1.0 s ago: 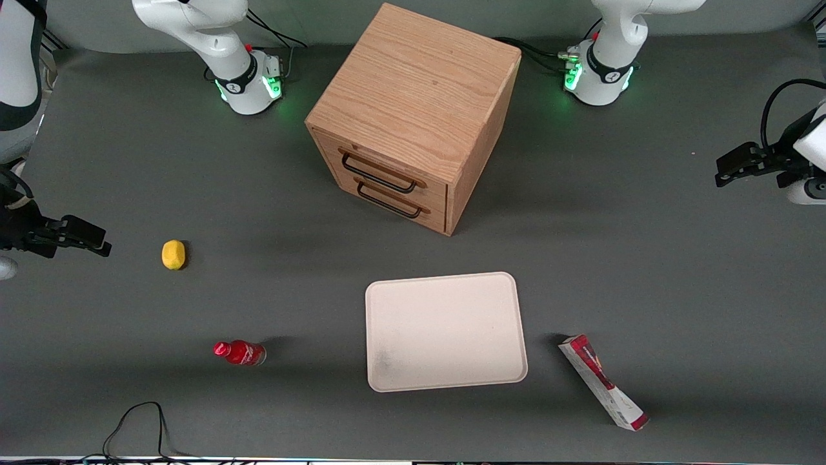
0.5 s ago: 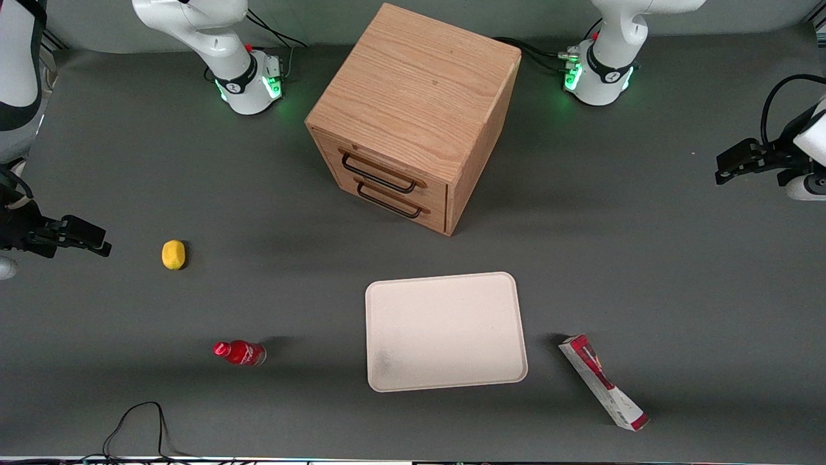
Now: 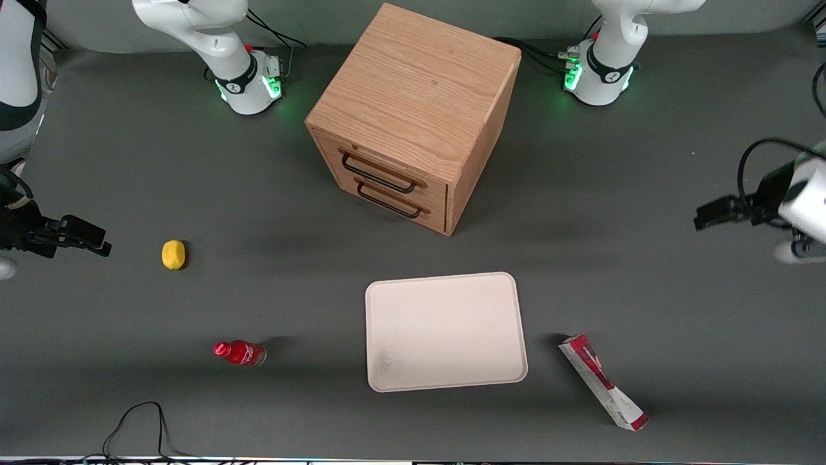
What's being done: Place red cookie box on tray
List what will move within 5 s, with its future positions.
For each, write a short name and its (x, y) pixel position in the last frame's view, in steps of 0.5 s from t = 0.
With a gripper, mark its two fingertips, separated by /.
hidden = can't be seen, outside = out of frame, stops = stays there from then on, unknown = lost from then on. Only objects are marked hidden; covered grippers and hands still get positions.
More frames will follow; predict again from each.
red and white cookie box: (603, 382) (603, 382) (603, 382) (603, 382) (611, 379) (603, 362) (571, 328) (539, 319) (506, 322) stops
gripper: (698, 223)/(749, 219) (640, 326)/(680, 303) (611, 387)/(637, 358) (598, 393)/(619, 369) (603, 380)/(606, 377) (632, 363)/(634, 361) (587, 324)/(590, 324) (520, 315)/(522, 315) (504, 322)/(506, 322) (502, 323)/(504, 323) (489, 333)/(511, 331)

